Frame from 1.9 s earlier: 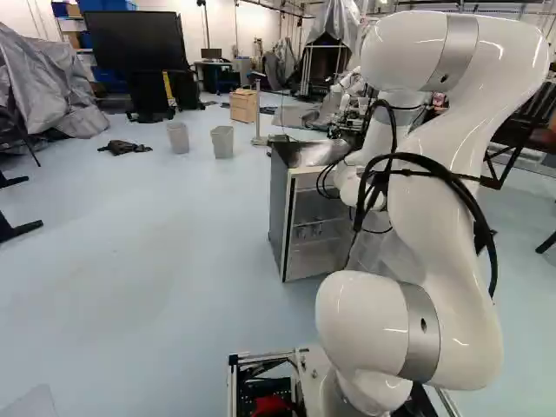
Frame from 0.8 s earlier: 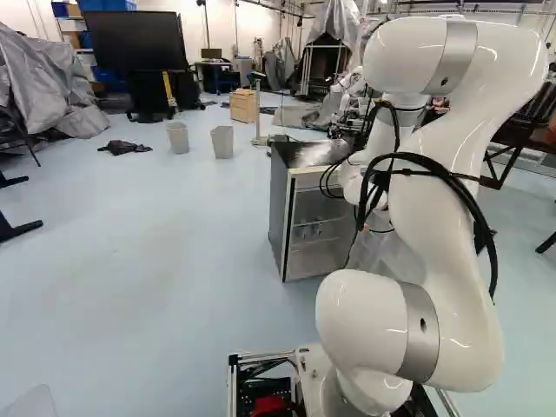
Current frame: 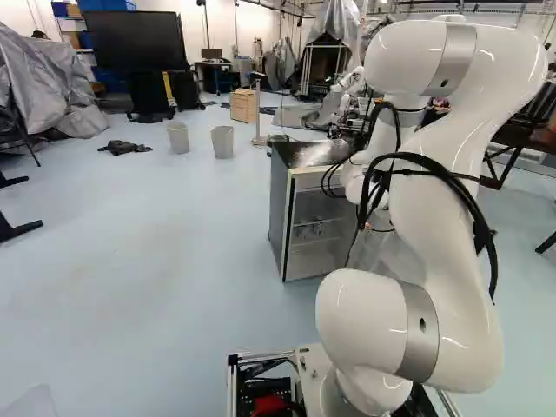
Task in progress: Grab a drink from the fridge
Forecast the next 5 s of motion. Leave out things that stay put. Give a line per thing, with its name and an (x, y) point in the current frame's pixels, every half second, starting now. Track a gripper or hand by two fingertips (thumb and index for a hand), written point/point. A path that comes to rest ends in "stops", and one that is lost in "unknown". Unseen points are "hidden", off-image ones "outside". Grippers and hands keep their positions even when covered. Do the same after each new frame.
robot's right gripper: (389, 198)/(419, 217) (389, 199)/(419, 218) (399, 205)/(410, 212) (399, 205)/(410, 212) (401, 199)/(413, 206) (403, 191)/(416, 197) (393, 187)/(406, 192) (368, 180)/(382, 184) (347, 178)/(361, 180) (329, 175)/(343, 176) (314, 172)/(328, 171)

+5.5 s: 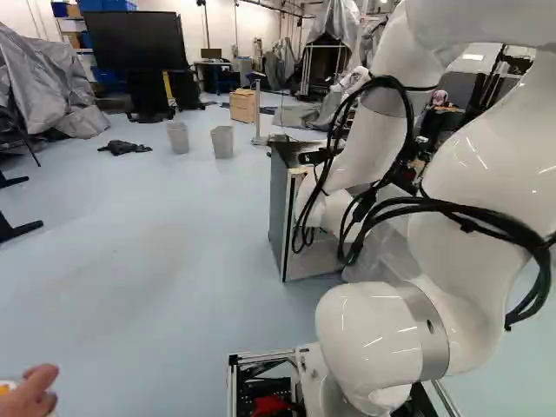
human hand: (24, 375)/(57, 370) (0, 325)/(22, 316) outside outside outside outside outside outside outside outside outside
robot's right gripper: (307, 173)/(320, 172) (307, 168)/(321, 166) (308, 165)/(321, 163) (308, 162)/(321, 161) (308, 158)/(321, 157) (307, 154)/(320, 152) (305, 151)/(318, 149) (303, 148)/(315, 146) (301, 147)/(312, 146) stops

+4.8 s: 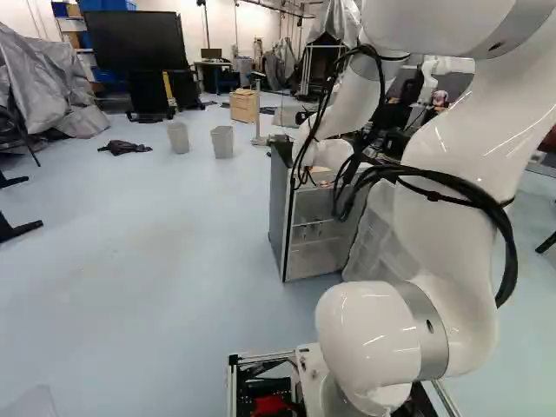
robot's right gripper: (301, 149)/(312, 149) (298, 150)/(314, 149) (292, 153)/(324, 152) (300, 158)/(334, 157) (313, 161)/(348, 162) (325, 161)/(361, 164) (341, 160)/(377, 165) (355, 162)/(392, 171) (367, 164)/(405, 177) (377, 166)/(415, 181) (385, 172)/(421, 191)

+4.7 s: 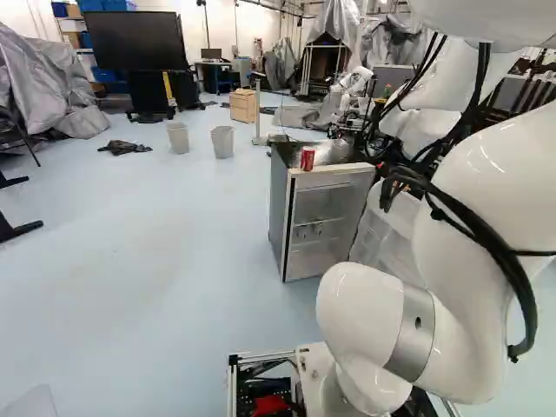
robot's right gripper: (381, 167)/(418, 184) (389, 173)/(425, 192) (402, 173)/(438, 193) (413, 173)/(450, 194) (422, 176)/(458, 197) (428, 179)/(464, 201) (423, 183)/(459, 206) (421, 186)/(456, 209) (420, 188)/(455, 211) (421, 188)/(456, 211) (427, 184)/(457, 210)

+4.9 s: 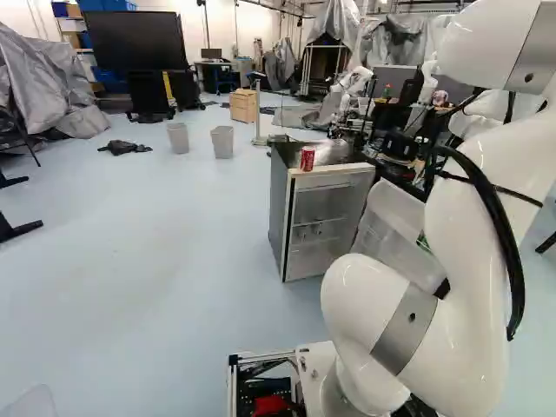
black mini fridge door with white shelves: (405, 246) (405, 246) (405, 246) (404, 246) (394, 249) (383, 251) (367, 252) (348, 251) (337, 246) (331, 241) (329, 237)
green soda can: (428, 238) (428, 238) (428, 238) (426, 239) (408, 236) (390, 232) (369, 225) (347, 215) hidden hidden hidden
robot's right gripper: (426, 185)/(457, 210) (427, 188)/(457, 215) (427, 190)/(457, 217) (424, 192)/(454, 220) (415, 193)/(445, 220) (405, 194)/(435, 221) (395, 195)/(426, 221) (384, 195)/(415, 222) (373, 197)/(404, 223) (370, 200)/(401, 226) (373, 206)/(405, 230)

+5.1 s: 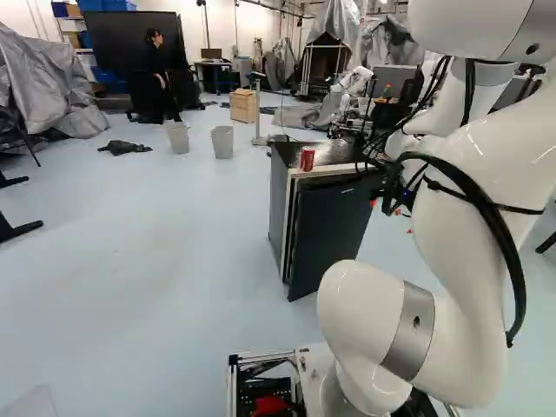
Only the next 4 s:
robot's right gripper: (374, 207)/(406, 231) (375, 214)/(412, 233) (365, 219)/(403, 229) (345, 219)/(381, 219) (329, 214)/(362, 209) (318, 210)/(349, 203) (309, 206)/(338, 198) (301, 203)/(329, 194) (294, 201)/(322, 191)

